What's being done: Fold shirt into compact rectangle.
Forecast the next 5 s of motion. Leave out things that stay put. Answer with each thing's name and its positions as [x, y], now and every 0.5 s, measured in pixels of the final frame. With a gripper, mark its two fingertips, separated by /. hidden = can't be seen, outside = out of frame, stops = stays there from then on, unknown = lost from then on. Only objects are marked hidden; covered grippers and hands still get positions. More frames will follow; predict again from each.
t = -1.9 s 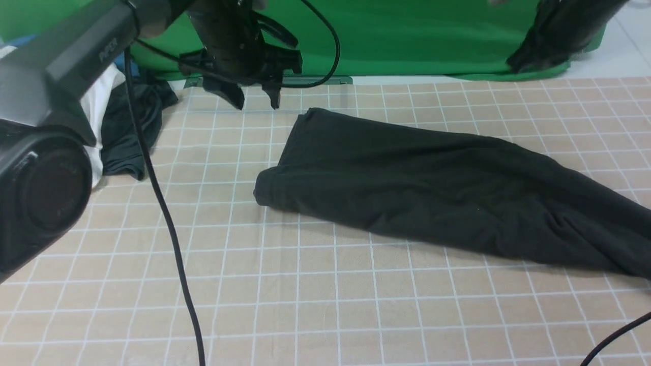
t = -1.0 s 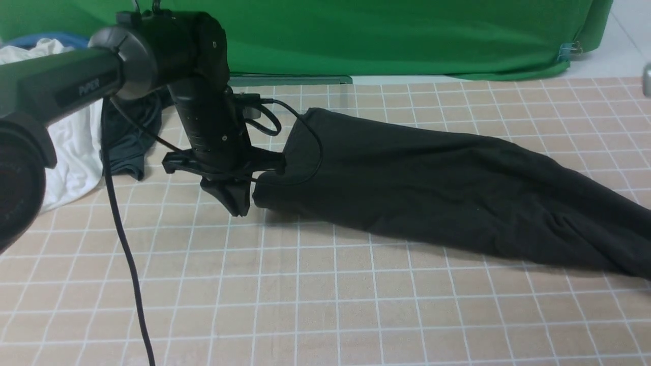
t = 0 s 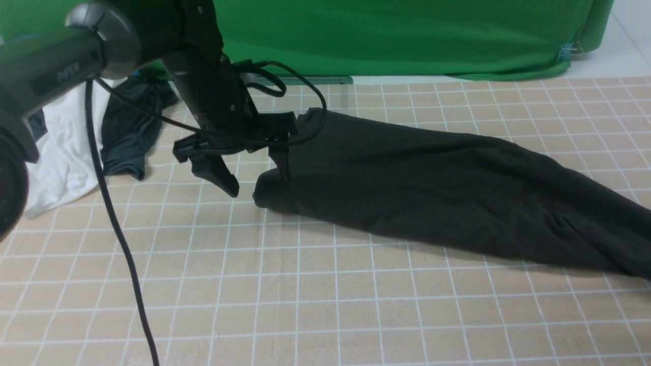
dark grey shirt: [458, 193] [459, 193] [432, 222] [417, 235] [415, 236] [415, 235] [417, 234] [417, 234] [417, 234] [410, 239] [373, 263]
robot's left gripper: [239, 188]/[284, 179] [276, 216]/[291, 212] [235, 236]/[242, 235] [193, 279]/[201, 278] [193, 275]/[201, 275] [194, 274]/[202, 273] [193, 273]/[201, 272] [192, 273]/[200, 272] [193, 273]/[201, 272] [192, 275]/[200, 274] [148, 290]/[157, 290]
robot's right gripper: outside outside outside outside outside outside outside outside outside outside [647, 276]/outside

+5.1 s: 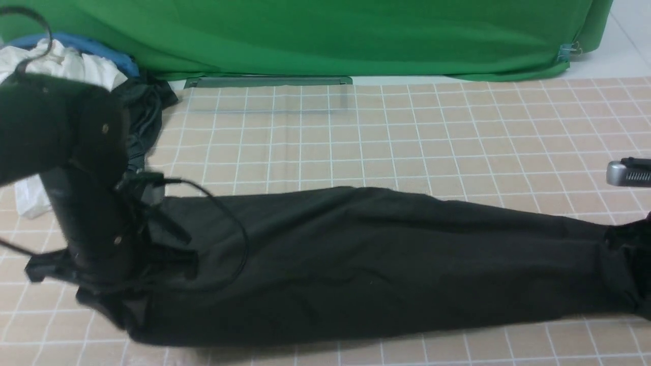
dark grey shirt: [366, 268] [351, 298] [351, 298] [350, 297] [348, 296] [348, 296] [376, 295] [409, 284] [416, 285] [388, 288] [350, 291]
robot's left gripper: [135, 312]/[144, 312] outside outside [96, 272]/[153, 264] [111, 197]/[167, 186] [110, 197]/[166, 188] [101, 183]/[119, 182] [84, 117]/[86, 117] [52, 123]/[53, 123] [65, 122]/[66, 121] [67, 121]/[68, 121]
robot's right gripper: [645, 285]/outside outside outside [648, 325]/outside [625, 295]/outside [632, 295]/[641, 294] outside outside outside [436, 218]/[442, 218] [252, 253]/[259, 252]

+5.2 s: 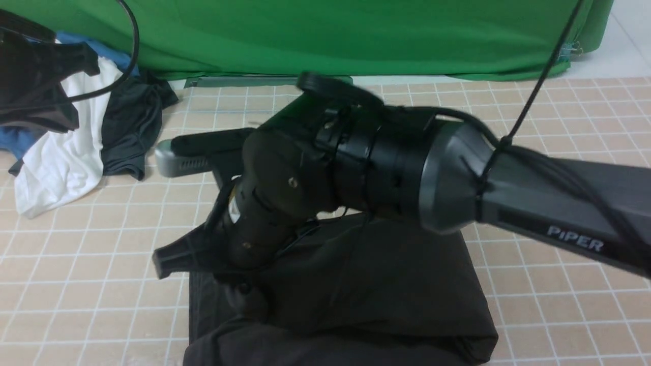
robot's left gripper: [67, 121]/[69, 120] [67, 120]/[69, 120] [77, 116]/[78, 115] [80, 117]/[82, 116] [80, 114]/[82, 114] [78, 121]/[80, 120] [79, 127]/[81, 127] [81, 130]/[82, 129] [81, 132]/[83, 131] [81, 132]/[83, 131] [87, 115]/[88, 114]
robot's right gripper: [218, 271]/[228, 269] [231, 277]/[255, 266] [355, 311]/[357, 310] [428, 231]/[430, 230] [476, 345]/[478, 344] [508, 286]/[510, 285] [578, 210]/[581, 209] [448, 251]/[450, 250] [498, 203]/[500, 202] outside outside

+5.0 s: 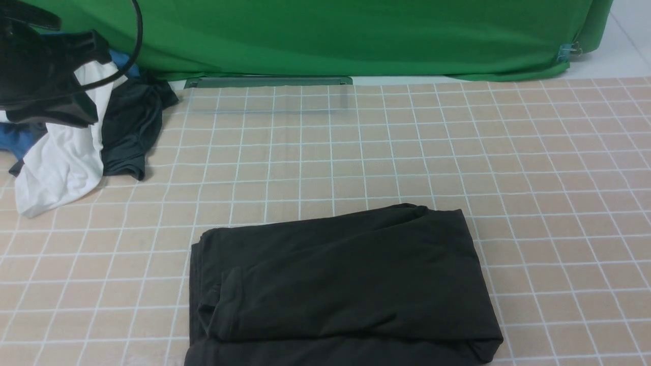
robot's left gripper: [87, 115]/[88, 114] [87, 106]/[88, 105] [87, 101]/[88, 101] [85, 119]/[87, 119] [59, 104]/[61, 104] [51, 159]/[53, 159] [41, 187]/[42, 187] [8, 195]/[10, 195] [13, 234]/[15, 234] [24, 312]/[26, 311] [32, 317]/[34, 316]

